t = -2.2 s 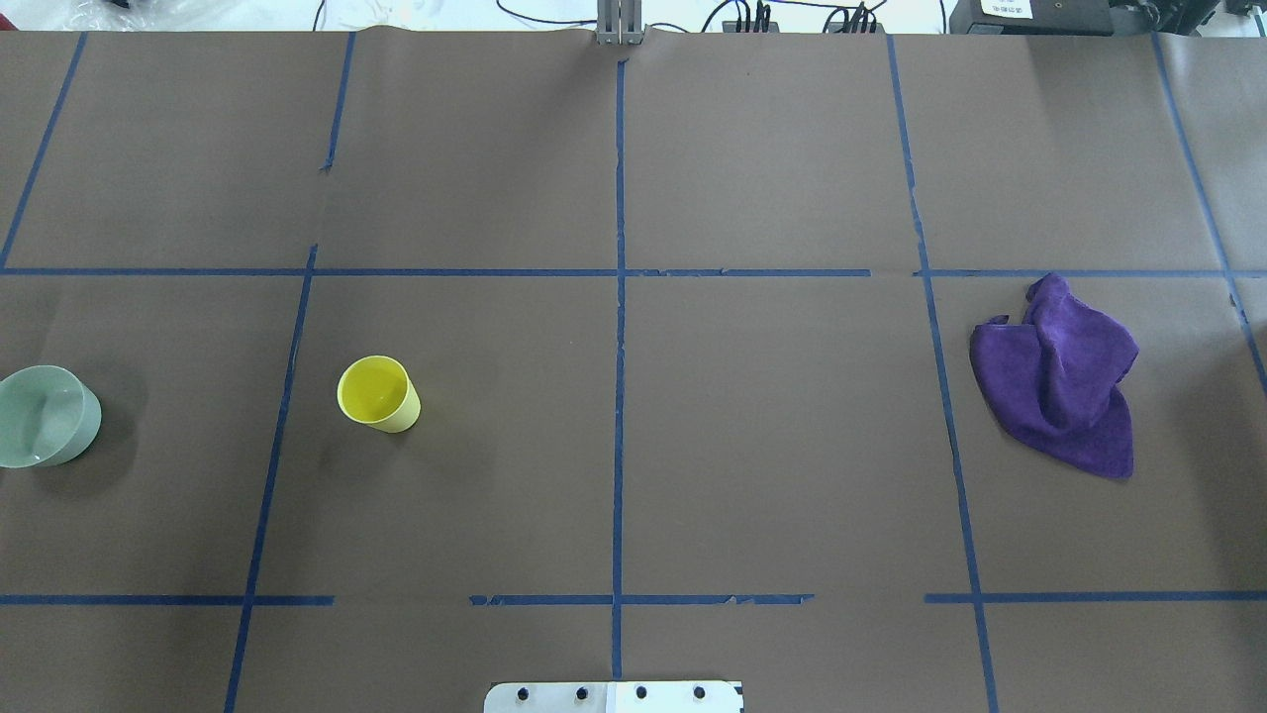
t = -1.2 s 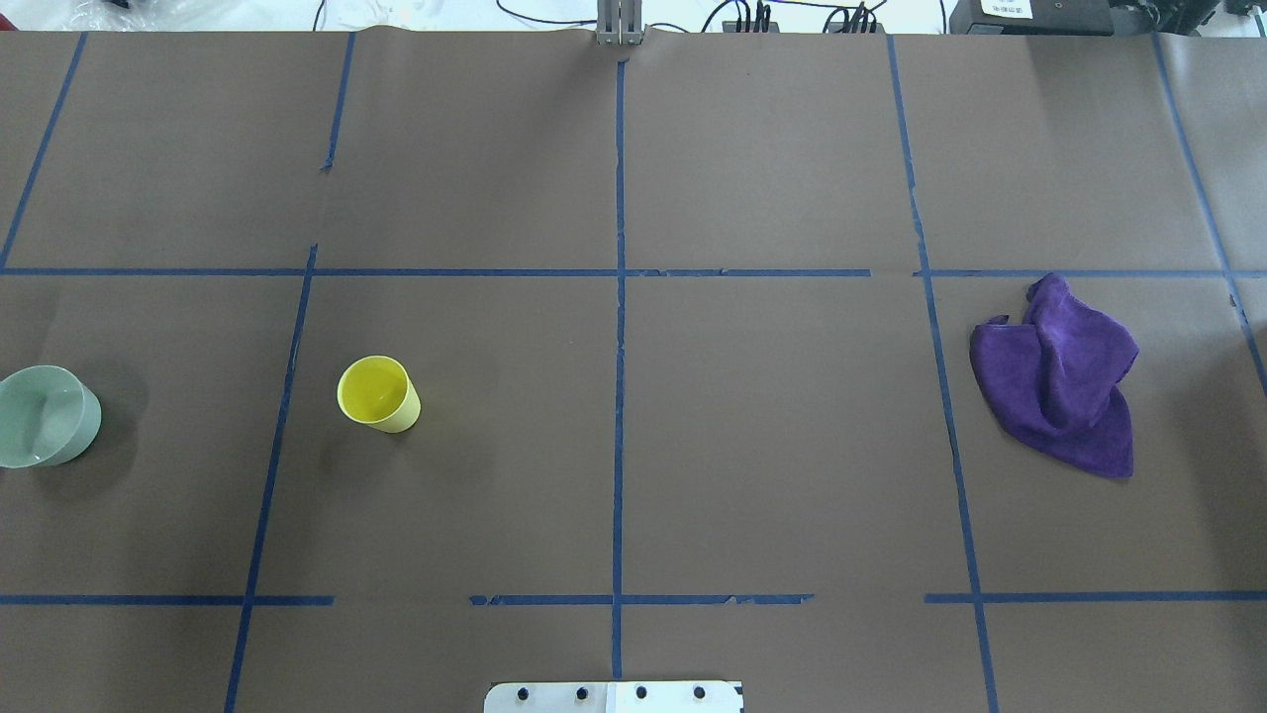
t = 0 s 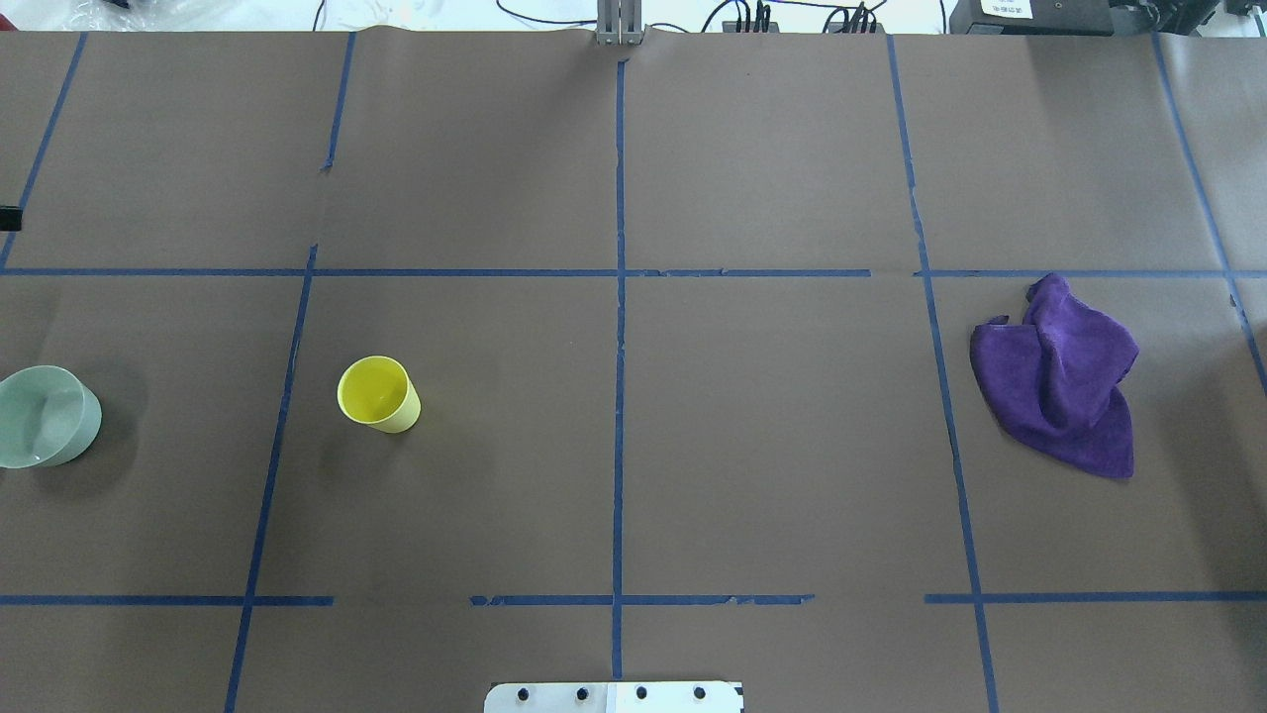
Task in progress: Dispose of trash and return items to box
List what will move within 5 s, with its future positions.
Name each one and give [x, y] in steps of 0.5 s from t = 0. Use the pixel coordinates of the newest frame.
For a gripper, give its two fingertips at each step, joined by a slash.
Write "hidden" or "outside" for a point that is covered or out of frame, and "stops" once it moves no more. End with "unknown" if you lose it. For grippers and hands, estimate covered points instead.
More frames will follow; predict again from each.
yellow cup: [378, 394] [378, 394] [378, 394] [381, 395] [381, 388] [260, 321] [25, 260] hidden hidden hidden hidden
left gripper: [20, 212]/[20, 224] [202, 282]/[202, 292] [321, 333]/[317, 343] [379, 366]/[366, 377] [370, 384]/[362, 392] [238, 314]/[231, 322] outside outside outside outside outside

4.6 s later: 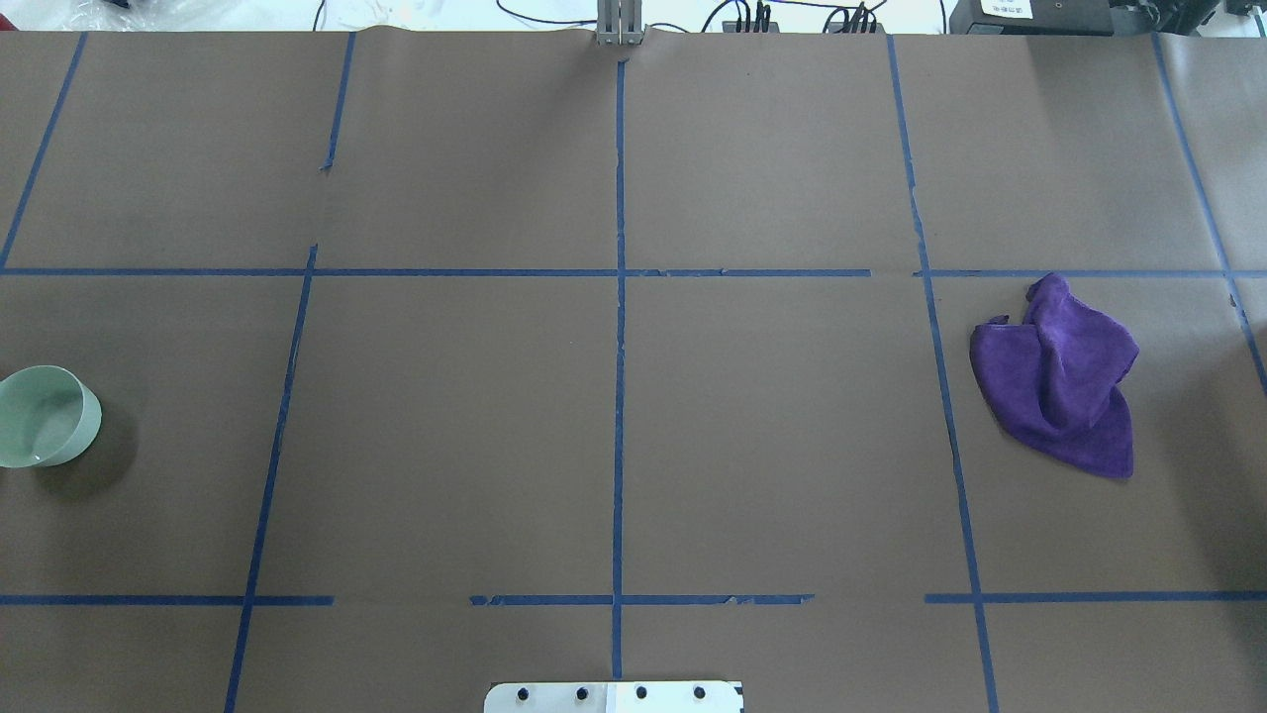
purple cloth: [1057, 378] [1057, 378] [1057, 378] [1057, 378] [1057, 378] [1057, 378] [1058, 378] [1063, 376] [1099, 349] hidden hidden
right gripper: outside outside outside outside [1157, 345]/[1162, 357] [1078, 389]/[1085, 402] [1073, 403]/[1080, 416] [1078, 410]/[1084, 422] [1162, 356]/[1168, 368] outside outside

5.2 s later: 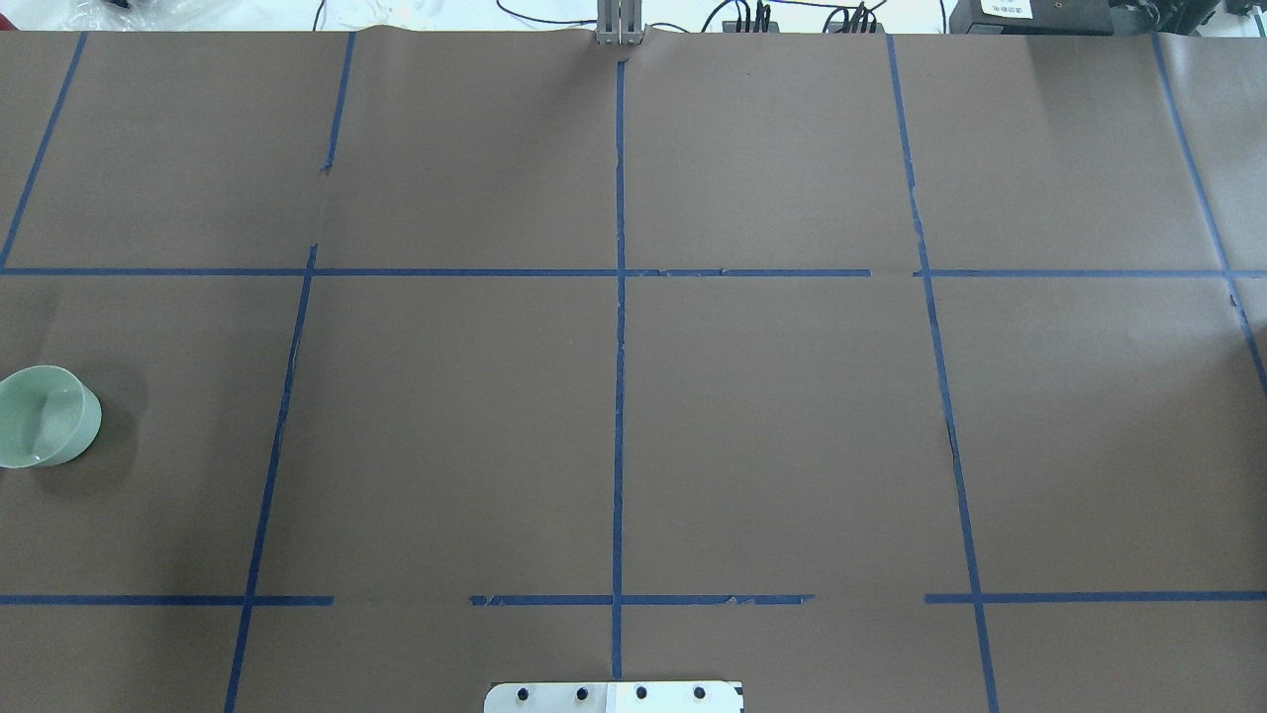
pale green bowl: [45, 416] [45, 416] [45, 416] [45, 416] [48, 417] [51, 417] [51, 416] [37, 404] [28, 396] hidden hidden

